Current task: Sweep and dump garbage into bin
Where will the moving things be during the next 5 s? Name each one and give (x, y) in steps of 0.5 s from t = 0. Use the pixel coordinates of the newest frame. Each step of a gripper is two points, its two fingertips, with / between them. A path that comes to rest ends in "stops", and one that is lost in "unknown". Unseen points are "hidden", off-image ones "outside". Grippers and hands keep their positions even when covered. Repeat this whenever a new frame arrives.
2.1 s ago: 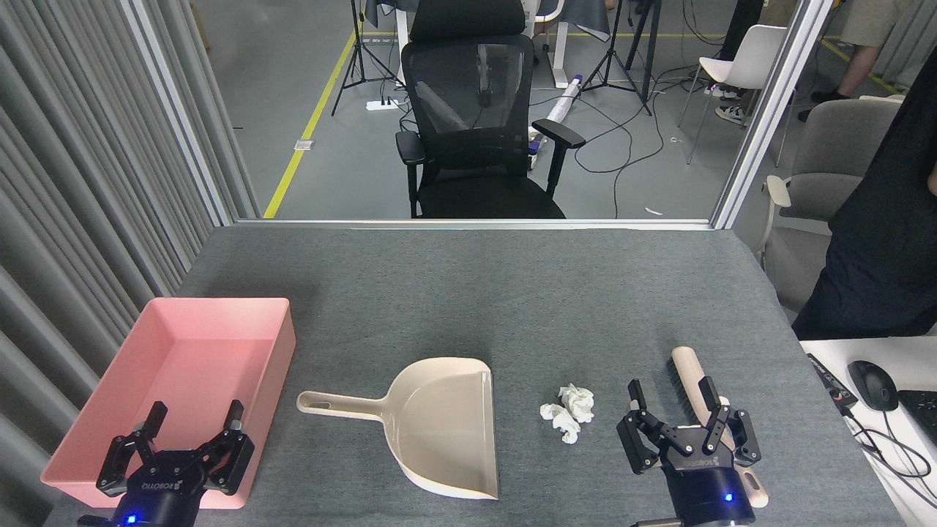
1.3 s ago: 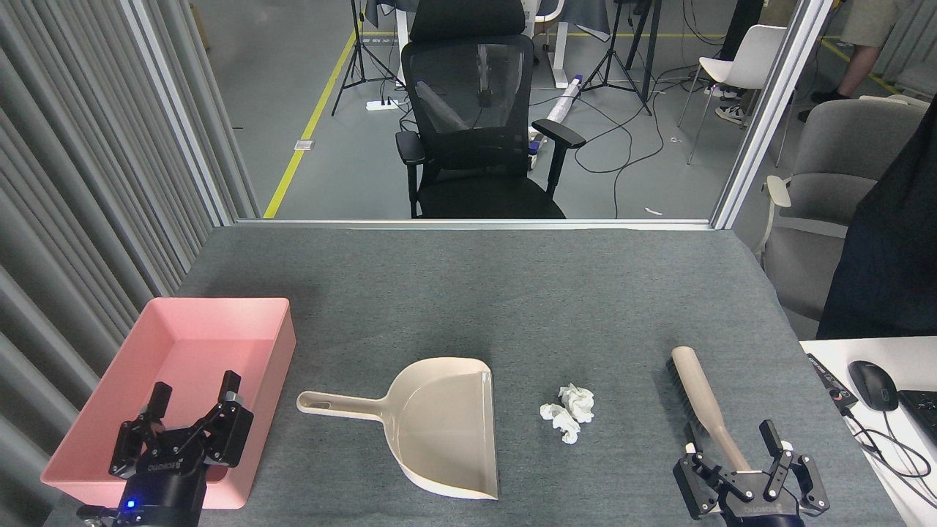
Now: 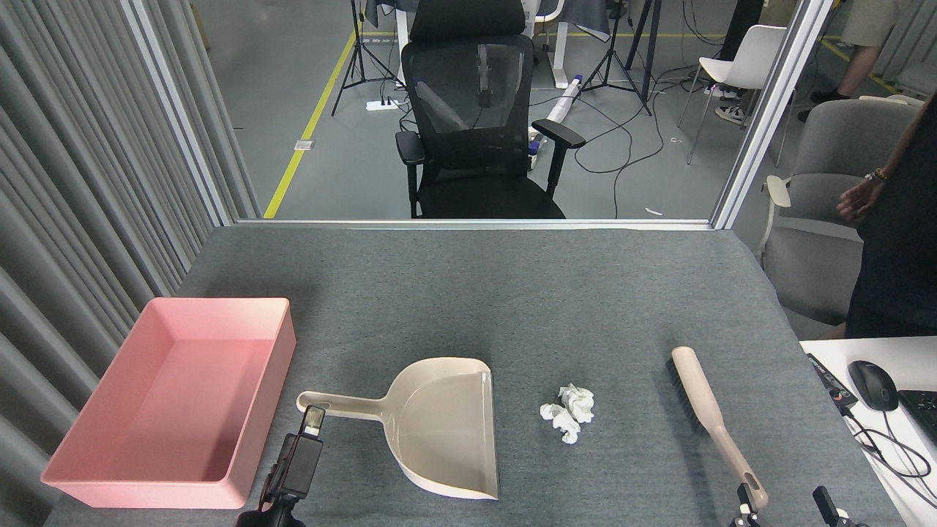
robot's right gripper: (814, 485)/(744, 483) (799, 481)/(732, 479) (777, 472)/(711, 471) (773, 467)/(708, 467) (770, 464)/(706, 464) (770, 464)/(706, 463) (766, 463)/(710, 462) (766, 463)/(712, 462) (759, 461)/(716, 461) stops

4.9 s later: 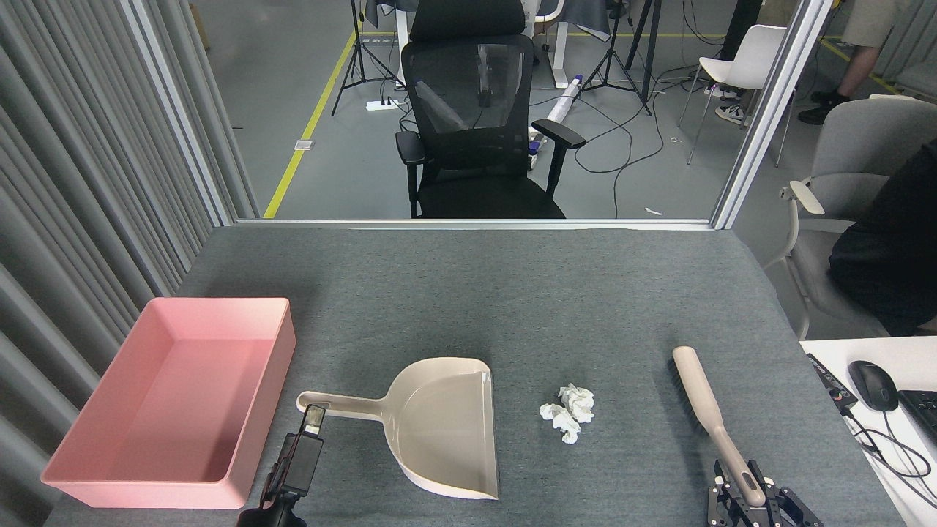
beige hand brush: (712, 417) (713, 417) (709, 413) (710, 413) (701, 417) (698, 418) (696, 417) (694, 419) (693, 419) (677, 422) (622, 431)
robot's left gripper: (305, 439)/(323, 411) (305, 438)/(323, 411) (307, 437)/(324, 410) (327, 445)/(346, 420) (345, 441)/(360, 417) (354, 430)/(368, 405) (344, 416)/(357, 393) (341, 409)/(349, 392) (332, 401)/(336, 392) stops
robot's right gripper: (751, 460)/(718, 460) (746, 458)/(723, 458) (736, 456)/(724, 457) (740, 456)/(728, 457) (732, 466)/(719, 467) (732, 466)/(720, 467) (728, 465)/(716, 466) (727, 465)/(714, 466) (726, 465)/(713, 466) (712, 468)/(700, 469) (650, 475)/(648, 475)

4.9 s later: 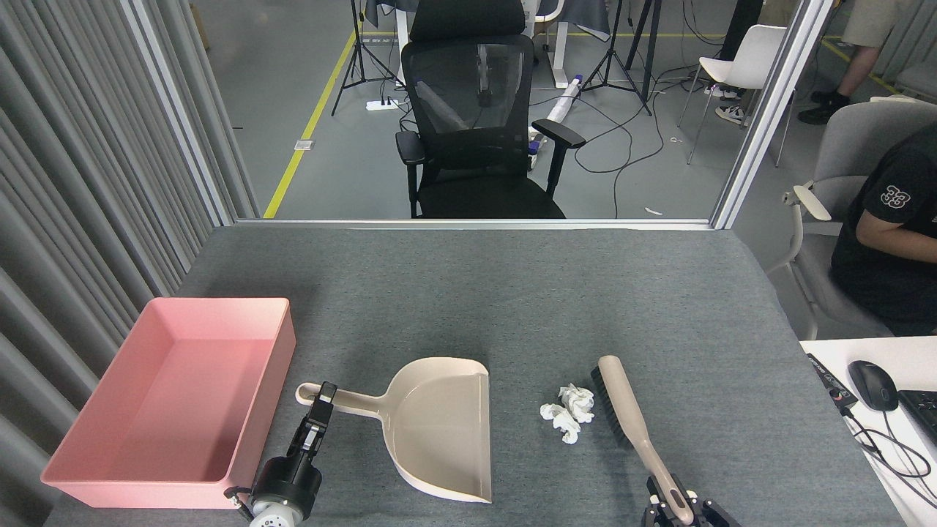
beige dustpan: (426, 422) (427, 423) (426, 423) (423, 417) (415, 395) (349, 362) (218, 340) (105, 353) (81, 365) (104, 340) (125, 302)
beige hand brush: (634, 430) (556, 432) (461, 396) (643, 388) (680, 426) (678, 433) (675, 433) (670, 432) stops
crumpled white paper ball: (577, 403) (507, 407) (445, 410) (442, 401) (435, 377) (373, 345) (246, 321) (139, 335) (125, 351) (174, 348) (225, 376)
crumpled white paper ball: (561, 422) (516, 436) (432, 455) (426, 447) (419, 422) (353, 392) (218, 373) (110, 385) (110, 404) (217, 415) (236, 404)
robot's left gripper: (337, 396)/(340, 390) (339, 398)/(343, 392) (336, 403)/(340, 397) (332, 392)/(334, 385) (322, 369)/(324, 363) (253, 344)/(253, 337) (85, 334)/(83, 327) outside outside outside outside
robot's right gripper: (661, 474)/(657, 474) (577, 476)/(576, 476) (486, 448)/(484, 448) (668, 439)/(666, 439) (706, 481)/(705, 481) (705, 486)/(703, 486) (702, 486)/(699, 486) stops

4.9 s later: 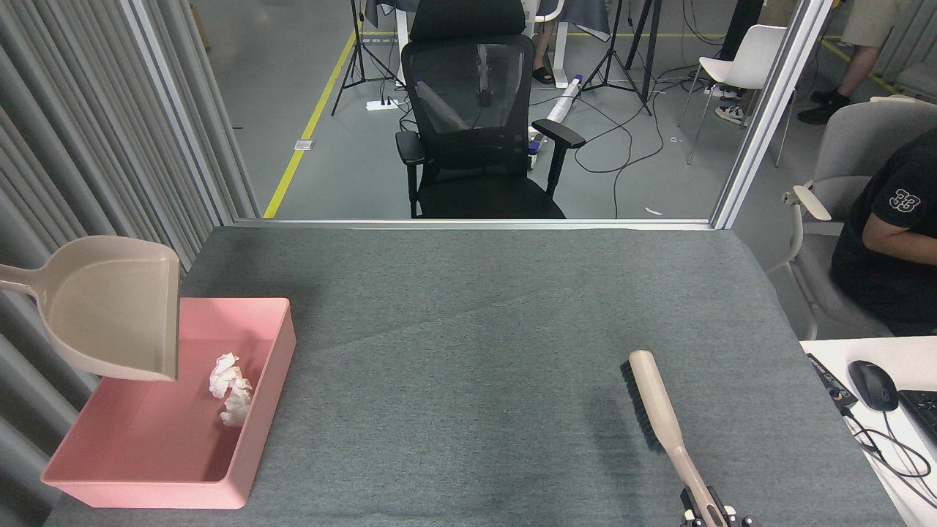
beige dustpan: (97, 303) (285, 297) (438, 392) (429, 412) (428, 410) (430, 416) stops
beige hand brush: (666, 432) (670, 430) (671, 429) (671, 429) (669, 429) (663, 430) (641, 434) (634, 440) stops
robot's left gripper: outside (183, 284)/(182, 278) (346, 360)/(348, 355) (337, 385)/(339, 377) (335, 385)/(337, 375) (340, 388)/(343, 379) (338, 393)/(341, 382) (338, 405)/(347, 382) (343, 439)/(358, 409) (328, 448)/(349, 421) (294, 480)/(320, 457)
robot's right gripper: (697, 486)/(693, 486) (699, 481)/(695, 482) (699, 481)/(696, 482) (700, 482)/(697, 483) (700, 483)/(696, 483) (698, 480)/(693, 481) (673, 484)/(663, 486) (681, 485)/(649, 491) (702, 488)/(641, 499) (707, 485)/(646, 496) (723, 477)/(662, 492)

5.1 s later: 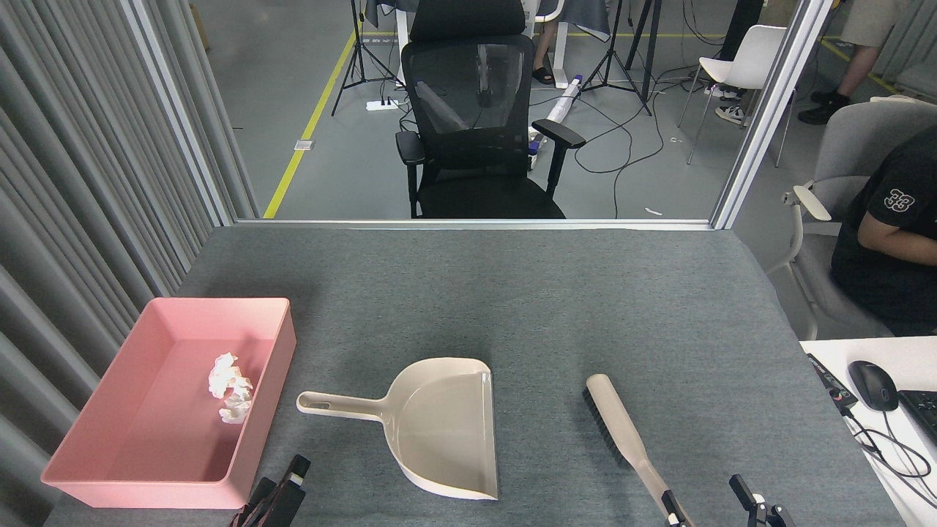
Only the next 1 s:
robot's left gripper: (279, 485)/(308, 464) (250, 451)/(295, 445) (191, 373)/(253, 371)
robot's right gripper: (729, 472)/(668, 488) (717, 416)/(654, 416) (662, 366)/(599, 369)

